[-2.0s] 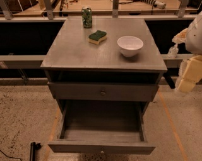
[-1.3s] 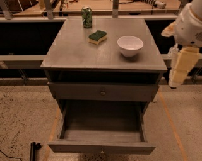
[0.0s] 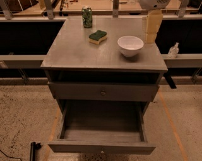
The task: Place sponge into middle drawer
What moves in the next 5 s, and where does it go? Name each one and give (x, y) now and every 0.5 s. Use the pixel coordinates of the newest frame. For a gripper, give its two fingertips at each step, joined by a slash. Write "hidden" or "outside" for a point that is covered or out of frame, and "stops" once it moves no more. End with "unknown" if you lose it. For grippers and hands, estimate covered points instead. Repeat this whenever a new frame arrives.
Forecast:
robot gripper: (149, 46)/(136, 0) (141, 43)/(122, 1) (131, 39)/(103, 4) (128, 36)/(97, 4) (121, 36)/(87, 9) (120, 35)/(86, 9) (115, 34)/(81, 12) (111, 34)/(78, 15) (108, 35)/(76, 20) (105, 40)/(79, 28) (102, 42)/(85, 33)

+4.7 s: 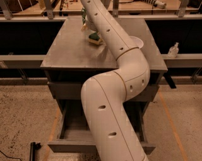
green and yellow sponge: (98, 37) (98, 37) (96, 34) (93, 28) (90, 23) (87, 23) (85, 22) (83, 24) (81, 24) (79, 32) (76, 39)
robot gripper: (103, 42)/(82, 31) (101, 42)/(86, 34) (99, 39)/(86, 30) (96, 35)/(83, 24) (93, 31)/(81, 18) (90, 31)/(79, 18) (87, 31)/(76, 17) (85, 30)/(75, 16) (81, 29)/(74, 14) (78, 36)/(71, 21) (74, 44)/(69, 28)

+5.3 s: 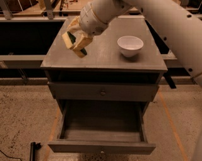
green and yellow sponge: (74, 45) (80, 58) (86, 72) (92, 84) (96, 94) (101, 104) (106, 112) (107, 118) (108, 123) (107, 125) (106, 126)
robot gripper: (72, 49)/(68, 32) (76, 63)/(76, 46) (81, 77)/(85, 59) (85, 90)/(92, 71) (91, 99)/(96, 82) (96, 108)/(100, 92) (101, 115)/(104, 102) (102, 121)/(105, 108) (103, 127)/(105, 115) (103, 130)/(104, 117) (102, 131)/(104, 117)

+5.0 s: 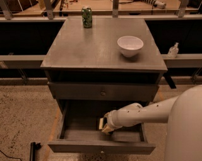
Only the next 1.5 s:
green and yellow sponge: (106, 126) (97, 125) (93, 125) (93, 125)
robot gripper: (102, 131)/(104, 117) (101, 136)/(106, 108) (105, 128)/(110, 110) (110, 120)/(113, 113)

